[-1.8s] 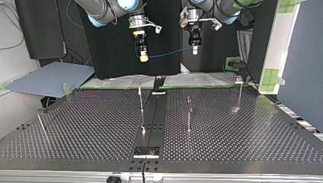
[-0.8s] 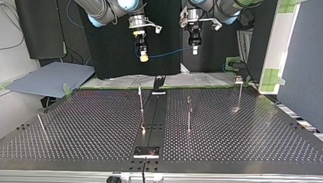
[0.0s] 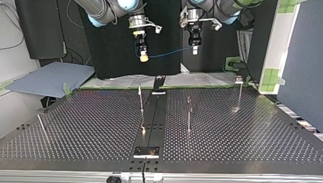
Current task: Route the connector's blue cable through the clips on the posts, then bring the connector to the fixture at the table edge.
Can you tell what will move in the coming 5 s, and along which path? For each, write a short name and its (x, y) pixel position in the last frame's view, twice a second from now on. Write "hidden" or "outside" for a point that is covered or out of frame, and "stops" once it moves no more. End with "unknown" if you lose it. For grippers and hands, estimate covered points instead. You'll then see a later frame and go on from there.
blue cable with connector: (163, 55) (163, 55) (163, 55) (162, 55) (161, 55) (162, 54) (162, 47) (163, 47) (165, 54) (165, 61) (168, 67)
robot's left gripper: (195, 53) (195, 53) (195, 53) (194, 53) (192, 52) (192, 49) (190, 46) (191, 46) (194, 51) (197, 57) (200, 59)
robot's right gripper: (144, 58) (144, 58) (144, 58) (144, 58) (144, 58) (146, 57) (147, 49) (149, 49) (151, 57) (146, 63) (146, 71)

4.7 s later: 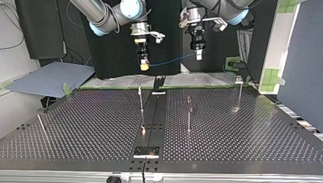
blue cable with connector: (166, 63) (169, 69) (170, 74) (172, 78) (172, 85) (174, 90) (172, 90) (171, 91) (170, 91) (170, 92) (169, 94)
robot's left gripper: (198, 58) (202, 60) (205, 66) (208, 75) (209, 87) (217, 95) (212, 99) (213, 101) (211, 103) (207, 105) (205, 108)
robot's right gripper: (145, 66) (146, 75) (145, 79) (144, 85) (142, 91) (139, 95) (137, 96) (135, 97) stops

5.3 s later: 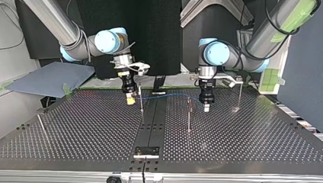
blue cable with connector: (168, 95) (168, 93) (169, 91) (168, 95) (166, 100) (164, 104) (163, 104) stops
robot's left gripper: (206, 110) (206, 112) (206, 112) (207, 112) (207, 113) (208, 114) (208, 115) (209, 115) (208, 112) (202, 110) (203, 103)
robot's right gripper: (132, 99) (132, 101) (135, 101) (132, 103) (129, 105) (122, 107) (120, 109) (121, 109) stops

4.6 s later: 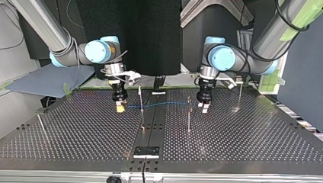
robot's left gripper: (202, 108) (203, 104) (199, 102) (197, 100) (197, 99) (197, 97) (195, 98) (196, 94) stops

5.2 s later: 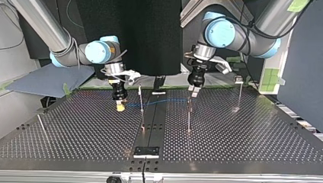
robot's left gripper: (192, 92) (187, 91) (175, 86) (175, 89) (175, 93) (176, 96) (175, 99) (173, 101) stops
robot's right gripper: (122, 106) (123, 104) (125, 102) stops

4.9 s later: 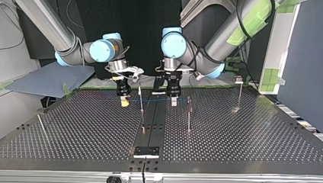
blue cable with connector: (164, 100) (164, 99) (164, 99) (163, 98) (163, 96) (163, 94) (163, 90) (162, 87) (161, 82) (160, 78) (158, 75)
robot's left gripper: (173, 103) (173, 102) (172, 102) (172, 101) (170, 100) (171, 98) (171, 95) (169, 90) (167, 86) (163, 83) (162, 80)
robot's right gripper: (126, 101) (126, 101) (126, 101) (126, 101) (126, 99) (126, 98) (128, 93) (129, 89) (128, 83) (125, 75) (123, 74)

